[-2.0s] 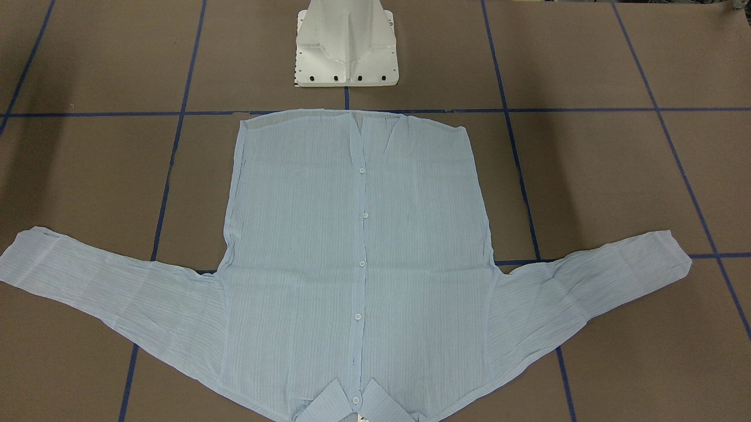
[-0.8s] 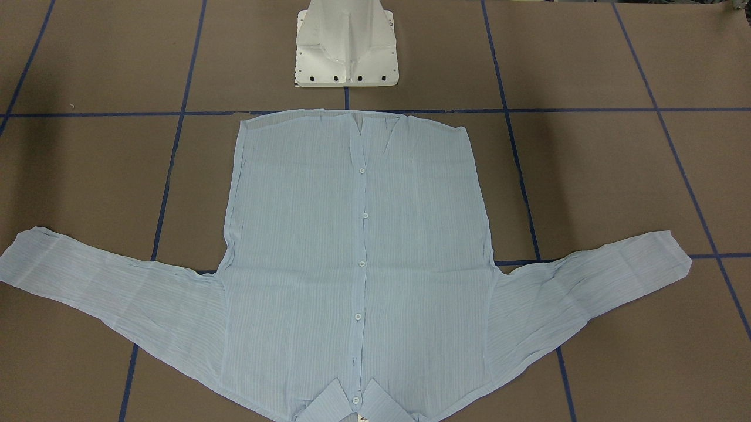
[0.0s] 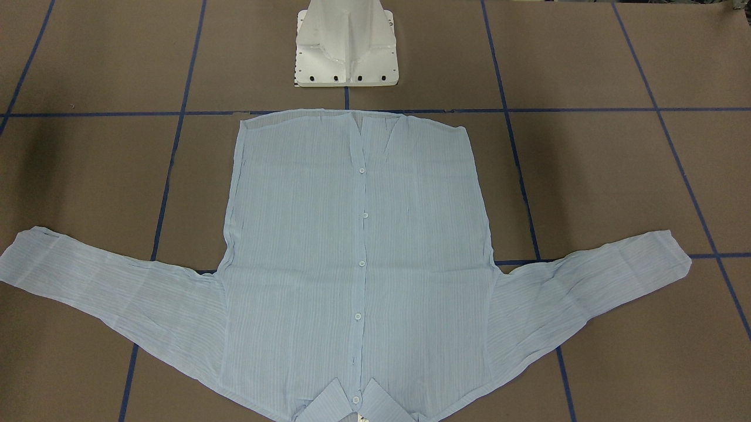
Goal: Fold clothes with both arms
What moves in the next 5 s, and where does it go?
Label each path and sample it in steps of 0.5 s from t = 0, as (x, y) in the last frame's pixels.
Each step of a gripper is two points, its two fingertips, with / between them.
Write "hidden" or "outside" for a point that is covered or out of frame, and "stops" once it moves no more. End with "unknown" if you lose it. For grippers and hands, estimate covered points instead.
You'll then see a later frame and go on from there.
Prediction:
light blue button-up shirt: (352, 278) (352, 278) (352, 278) (352, 278) (352, 278) (352, 278) (358, 278) (367, 278) (377, 276) (387, 275) (393, 274)
robot's right gripper: outside (1, 254)/outside (32, 244)/outside (37, 237)/(6, 234) (36, 238)/(8, 234) (31, 240)/(26, 239) (51, 246)/(50, 246) (137, 279)/(136, 280) (289, 286)/(288, 286) (396, 274)/(394, 274) (433, 248)/(426, 252)

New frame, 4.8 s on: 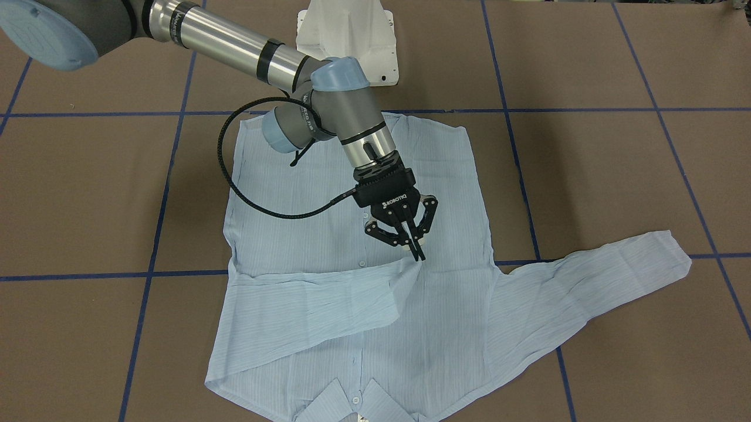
robot's left gripper: outside outside outside outside outside (746, 224)/(715, 219) (699, 229)/(676, 225) (681, 231)/(658, 228) (683, 234)/(659, 230) (676, 237)/(653, 234) (672, 237)/(651, 234)
robot's right gripper: (422, 260)/(420, 261) (442, 241)/(416, 251) (409, 276)/(357, 283) (275, 308)/(215, 317) (84, 309)/(15, 326) (20, 301)/outside (16, 298)/outside (14, 293)/outside (12, 285)/outside stops

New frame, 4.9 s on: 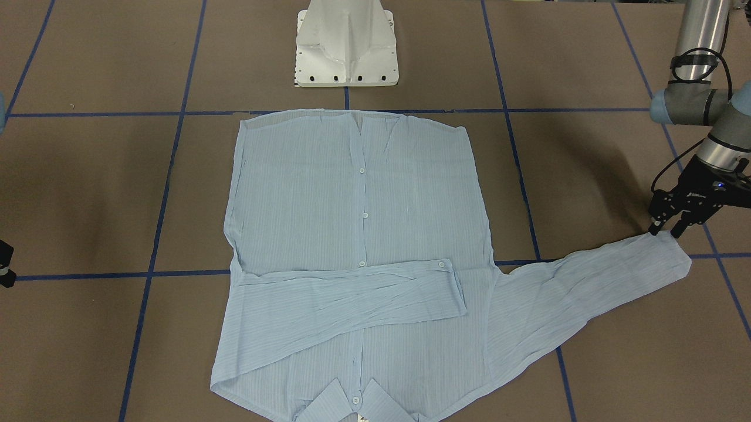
light blue button-up shirt: (393, 274) (393, 274) (391, 274) (384, 274) (377, 274) (368, 273) (362, 272) stops
robot's left gripper: (672, 237)/(651, 234) (670, 237)/(652, 234) (659, 236)/(659, 236) (642, 240)/(641, 240) (579, 273)/(579, 272) (454, 286)/(454, 285) (351, 265)/(350, 265) (301, 223)/(295, 222) (317, 220)/(281, 206) (331, 220)/(291, 194) (400, 216)/(363, 183)
robot's right gripper: (11, 282)/outside (11, 282)/outside (12, 282)/outside (11, 282)/outside (11, 281)/outside (10, 280)/outside (9, 279)/outside (8, 279)/outside (8, 277)/outside (5, 274)/outside (41, 253)/outside

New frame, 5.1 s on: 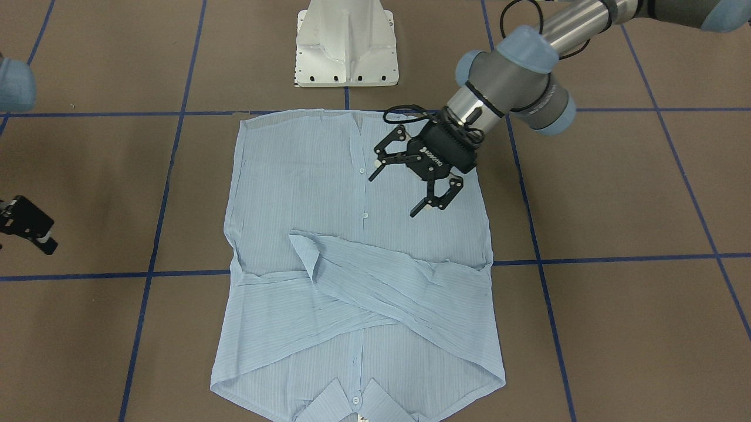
robot's left gripper: (412, 214)/(374, 181) (498, 210)/(458, 189) (496, 182)/(460, 169) (467, 147)/(433, 139) (462, 124)/(432, 121) (464, 131)/(437, 130) (470, 137)/(444, 135) (469, 137)/(446, 136) (466, 138)/(449, 137) (463, 138)/(453, 138) (455, 137)/(455, 137)
robot's right gripper: (54, 250)/(2, 252) (175, 202)/(128, 210) (198, 154)/(154, 158) (204, 135)/(164, 136) (209, 128)/(170, 129) (210, 127)/(171, 129) stops

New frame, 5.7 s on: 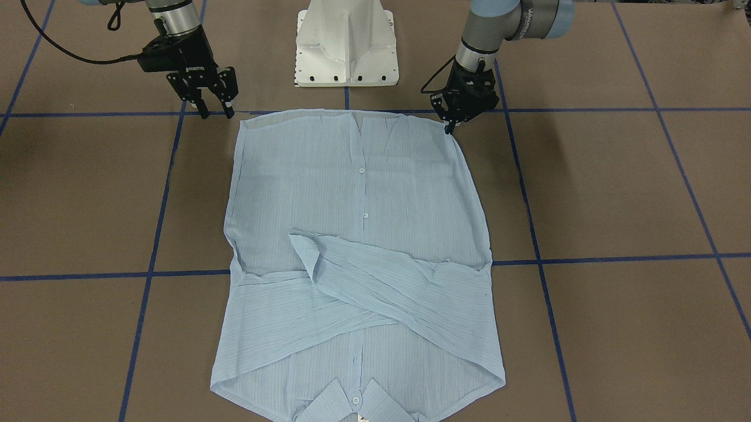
light blue button-up shirt: (358, 272) (358, 272) (358, 272) (358, 272) (358, 272) (358, 272) (352, 257) (348, 243) (346, 232) (345, 221) (344, 221)
robot's left gripper: (448, 133)/(447, 133) (446, 133)/(445, 133) (444, 133)/(444, 132) (444, 133)/(444, 133) (445, 134)/(445, 134) (445, 134)/(444, 133) (443, 124)/(442, 124) (453, 66)/(453, 66) (465, 42)/(465, 42) (459, 97)/(458, 97) (462, 178)/(462, 178)
robot's right gripper: (231, 118)/(208, 119) (254, 128)/(233, 128) (252, 132)/(231, 132) (252, 129)/(233, 129) (252, 127)/(236, 127) (244, 127)/(242, 127) (239, 107)/(239, 107) (225, 33)/(225, 33) (222, 9)/(222, 9) (196, 37)/(196, 37) (206, 119)/(206, 119)

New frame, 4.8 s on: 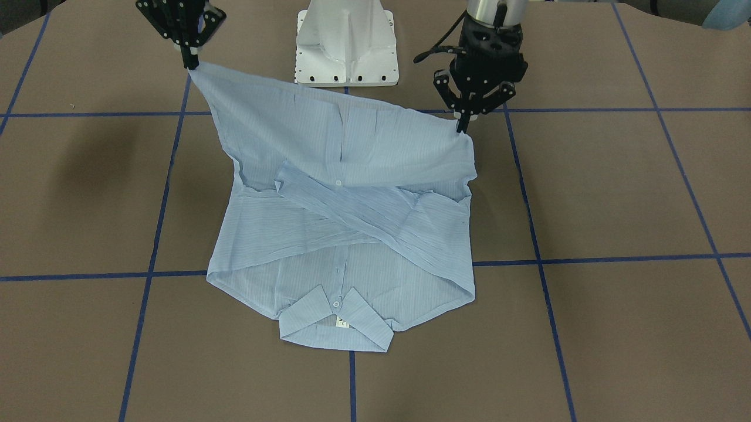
light blue button-up shirt: (344, 215) (344, 228) (344, 242) (344, 249) (344, 249) (344, 249) (344, 249) (353, 249) (366, 250) (391, 265) (419, 283)
robot's left gripper: (461, 135)/(461, 135) (453, 236)/(453, 236) (464, 297)/(464, 297) (473, 305)/(471, 305) (502, 266)/(470, 256) (500, 230)/(461, 217) (480, 214)/(446, 202) (467, 200)/(459, 197) (486, 207)/(485, 207) (558, 271)/(557, 271) (560, 352)/(559, 352)
robot's right gripper: (194, 74)/(194, 74) (212, 175)/(212, 175) (210, 239)/(210, 239) (210, 257)/(207, 257) (233, 245)/(194, 237) (236, 237)/(191, 228) (239, 235)/(194, 226) (240, 234)/(195, 226) (245, 231)/(201, 223) (266, 218)/(222, 211) (284, 207)/(241, 201)

